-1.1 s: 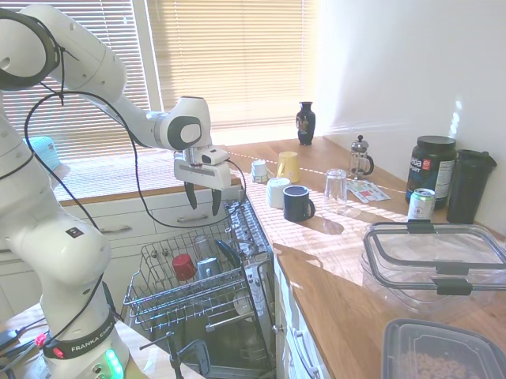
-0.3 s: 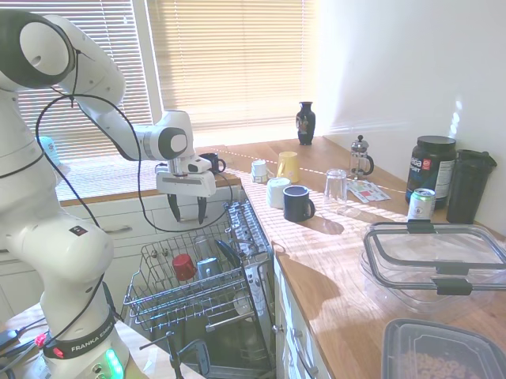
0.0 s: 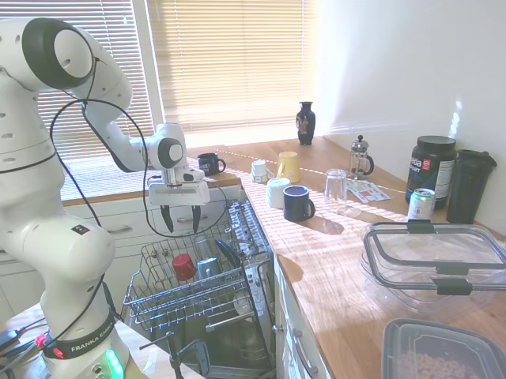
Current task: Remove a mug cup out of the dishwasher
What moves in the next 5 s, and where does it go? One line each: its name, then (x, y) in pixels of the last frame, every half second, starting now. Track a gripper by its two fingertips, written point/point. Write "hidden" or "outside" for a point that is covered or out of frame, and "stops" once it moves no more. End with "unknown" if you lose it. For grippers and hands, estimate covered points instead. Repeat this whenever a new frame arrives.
gripper: (197, 233)/(175, 232) (204, 249)/(182, 252) (210, 260)/(188, 266) (216, 259)/(196, 266) (218, 264)/(197, 271) (210, 267)/(190, 276) (210, 271)/(189, 281) (215, 268)/(195, 277) (216, 270)/(198, 278) (212, 275)/(204, 279) (209, 276)/(208, 276)

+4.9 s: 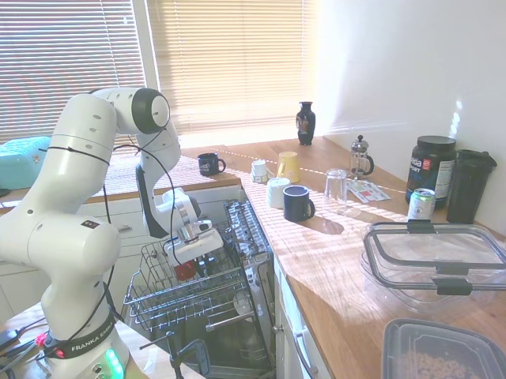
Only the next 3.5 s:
light blue mug: (212, 270) (202, 252) (192, 233) (197, 209) (211, 182) (225, 168) (239, 172) (253, 177)
gripper: (210, 276)/(208, 277) (202, 264)/(201, 264) (191, 238)/(190, 238) (189, 210)/(188, 210) (204, 175)/(203, 175) (229, 166)/(228, 166) (245, 174)/(244, 174) (254, 182)/(253, 182)

